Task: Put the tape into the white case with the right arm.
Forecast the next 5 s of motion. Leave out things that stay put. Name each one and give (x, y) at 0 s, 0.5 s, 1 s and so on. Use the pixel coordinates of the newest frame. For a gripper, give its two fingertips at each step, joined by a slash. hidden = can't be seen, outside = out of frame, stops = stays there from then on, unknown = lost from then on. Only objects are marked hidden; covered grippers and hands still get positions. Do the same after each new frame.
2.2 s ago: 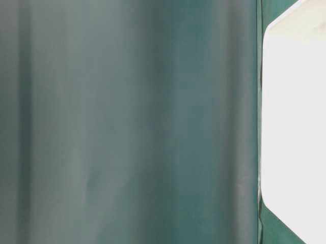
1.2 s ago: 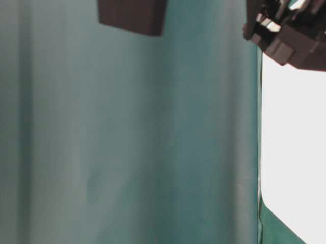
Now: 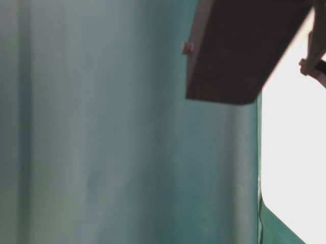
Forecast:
black tape roll: hidden hidden hidden hidden (319, 104) (287, 113) (288, 111) (313, 115) (319, 115) stops
robot's right gripper: outside outside outside outside (325, 107)/(321, 108) (276, 119)/(272, 120) (275, 119)/(272, 119) (294, 116)/(269, 113) (301, 58)/(275, 63) outside outside

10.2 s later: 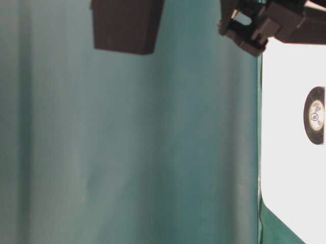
white tape roll: hidden hidden (316, 76) (280, 69) (285, 66) (300, 64) stops
robot's right gripper: outside outside outside (292, 65)/(288, 66) (282, 63)/(279, 63) (287, 62)/(277, 62) (304, 47)/(279, 51) outside outside outside outside

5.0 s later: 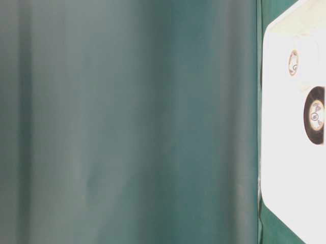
robot's right gripper: outside outside outside/(315, 31) outside outside outside outside outside outside outside outside

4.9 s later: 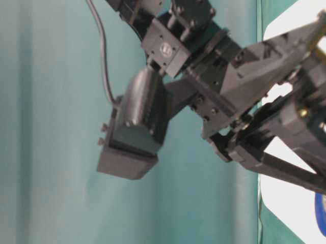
blue tape roll: (325, 203) (322, 194) (319, 185) (316, 178) stops
robot's right gripper: outside (312, 179)/(306, 178) (297, 176)/(293, 174) (310, 180)/(281, 172) (312, 174)/(283, 166) (295, 80)/(268, 87) outside outside outside outside outside

